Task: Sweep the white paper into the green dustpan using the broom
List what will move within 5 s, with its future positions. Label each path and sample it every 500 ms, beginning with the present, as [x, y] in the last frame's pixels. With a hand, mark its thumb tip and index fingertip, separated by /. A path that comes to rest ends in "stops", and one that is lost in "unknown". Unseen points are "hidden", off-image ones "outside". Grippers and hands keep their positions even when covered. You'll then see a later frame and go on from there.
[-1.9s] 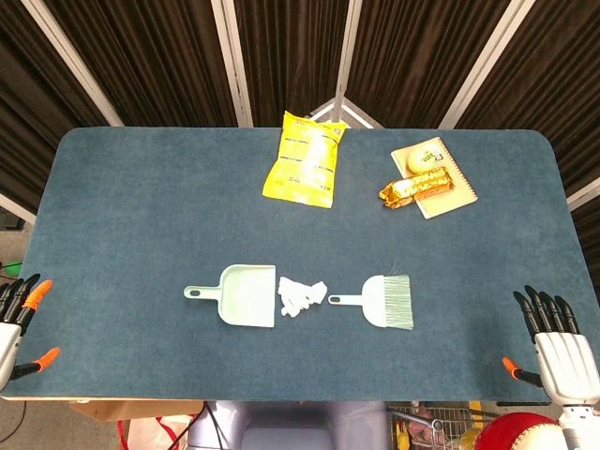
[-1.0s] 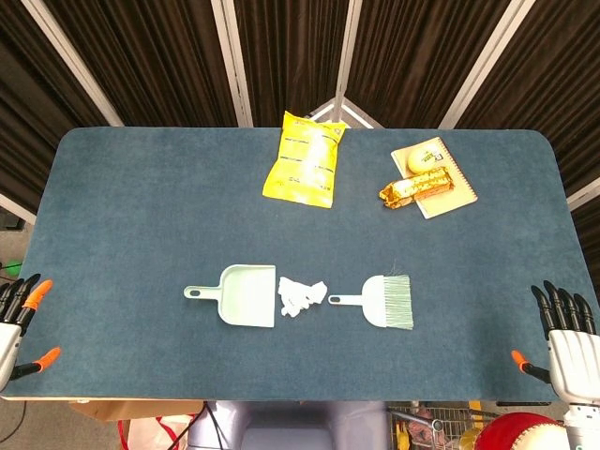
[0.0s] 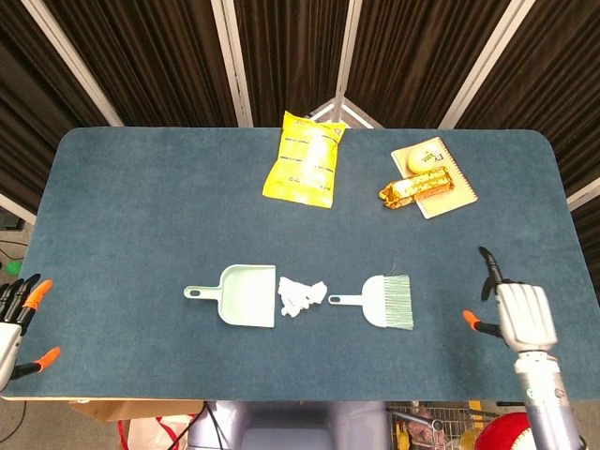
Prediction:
small green broom: [380, 301] [380, 301] [380, 301] [380, 301] [380, 301] [380, 301] [376, 300] [369, 293] stops
left robot hand: [59, 350]/[51, 282] [59, 350]/[51, 282] [58, 350]/[50, 282] [59, 350]/[51, 282] [60, 350]/[52, 281] [60, 350]/[52, 281] [60, 349]/[54, 281] [62, 345]/[55, 277] [107, 304]/[111, 239] [154, 296]/[164, 247] [175, 303]/[180, 272]
right robot hand: [465, 312]/[481, 247] [399, 308]/[398, 263] [361, 314]/[358, 282] [352, 312]/[349, 287] [351, 311]/[349, 288] [353, 308]/[352, 291] [352, 304]/[350, 290] [352, 295]/[350, 279] [353, 292]/[352, 276] [356, 287]/[354, 272] [358, 289]/[355, 273]

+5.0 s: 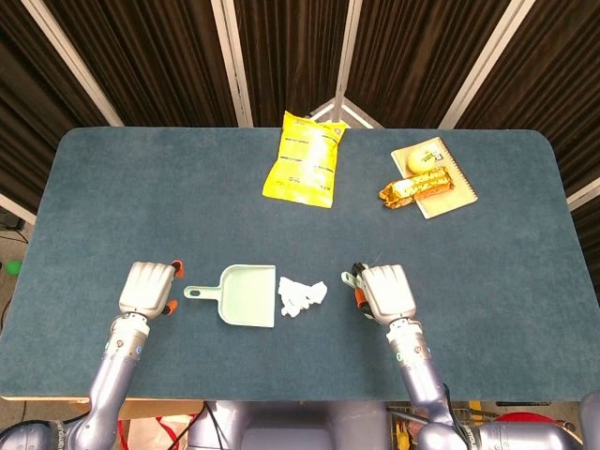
green dustpan: [239, 295] [239, 295] [240, 295] [248, 297] [256, 301] [262, 300] [258, 297] [256, 292] [257, 283] stops
small green broom: [369, 292] [369, 293] [370, 294] [363, 298] [343, 306] [315, 317] [310, 306] [337, 283] [337, 285] [302, 287] [288, 282]
crumpled white paper wad: [293, 302] [293, 302] [293, 302] [295, 302] [299, 304] [290, 306] [259, 300] [255, 294] [257, 286] stops
crumpled white paper strip: [305, 291] [305, 291] [305, 291] [305, 291] [307, 293] [306, 293] [299, 284] [301, 286] [300, 286] [292, 289] [280, 291]
left robot hand: [175, 303]/[180, 272] [190, 301]/[193, 279] [197, 300]/[199, 283] [204, 299]/[207, 284] [214, 303]/[216, 289] [220, 302]/[222, 288] [216, 300]/[219, 286] [213, 295]/[216, 280] [214, 289]/[216, 275] [216, 289]/[218, 276] [218, 291]/[220, 277]
right robot hand: [358, 289]/[355, 273] [357, 291]/[354, 275] [358, 292]/[356, 277] [351, 299]/[350, 282] [330, 307]/[327, 290] [305, 318]/[301, 300] [310, 302]/[305, 282] [338, 278]/[336, 258] [331, 281]/[327, 264] [295, 289]/[291, 272] [288, 282]/[283, 262]

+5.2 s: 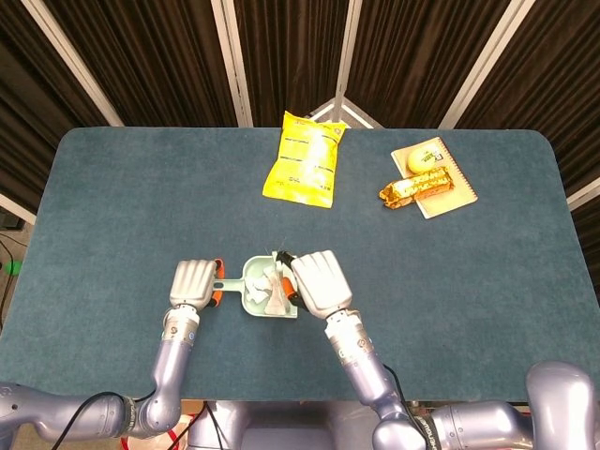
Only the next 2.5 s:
small green broom: [283, 280] [293, 272] [317, 268] [364, 264] [392, 264] [347, 278]
left robot hand: [218, 292]/[221, 278] [219, 298]/[220, 275] [208, 290]/[210, 249] [170, 282]/[169, 237] [127, 294]/[125, 241] [117, 312]/[110, 244]
right robot hand: [285, 279]/[279, 258] [297, 269]/[294, 247] [322, 264]/[320, 243] [367, 261]/[366, 240] [396, 262]/[394, 242] [402, 275]/[397, 226]

